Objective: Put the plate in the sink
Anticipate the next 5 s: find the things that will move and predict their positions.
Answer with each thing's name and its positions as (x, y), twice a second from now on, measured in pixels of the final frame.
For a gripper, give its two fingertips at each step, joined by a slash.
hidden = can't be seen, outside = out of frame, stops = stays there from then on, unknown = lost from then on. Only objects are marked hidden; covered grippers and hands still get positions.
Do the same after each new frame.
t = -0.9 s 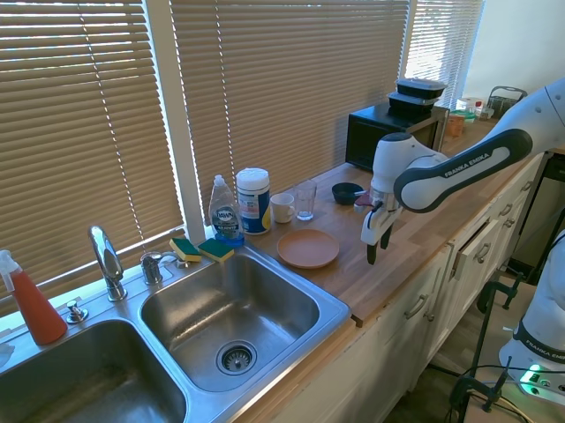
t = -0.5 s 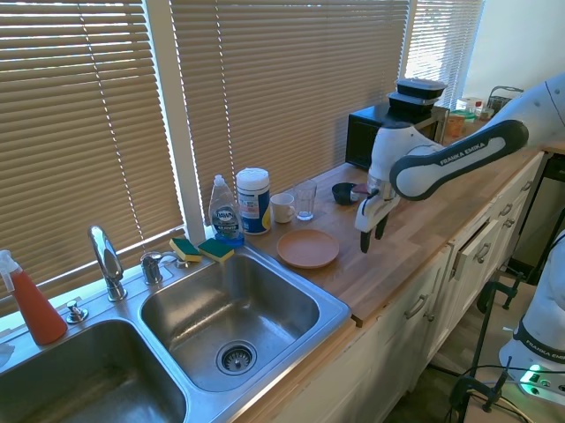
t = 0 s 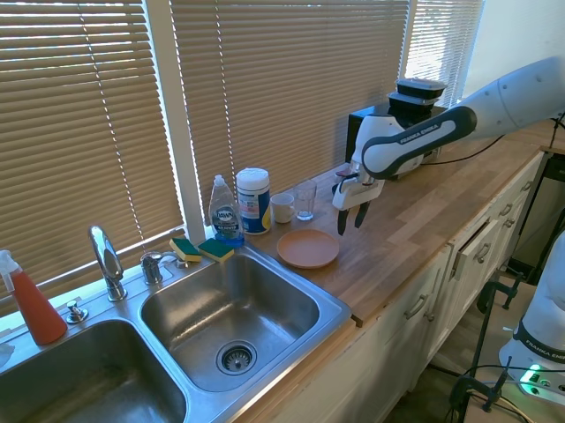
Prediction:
orange plate: (308, 249) (308, 249) (308, 249) (307, 249) (305, 249) (305, 248) (303, 243) (289, 245) (262, 276) (235, 307) (227, 319)
gripper: (356, 229)/(341, 236) (333, 233)/(316, 238) (327, 239)/(310, 243) (325, 242)/(312, 245) (323, 244)/(317, 245) (321, 243)/(320, 243) (323, 230)/(323, 230) (302, 229)/(302, 229) (263, 259)/(263, 259) (246, 285)/(246, 285) (242, 300)/(242, 300)

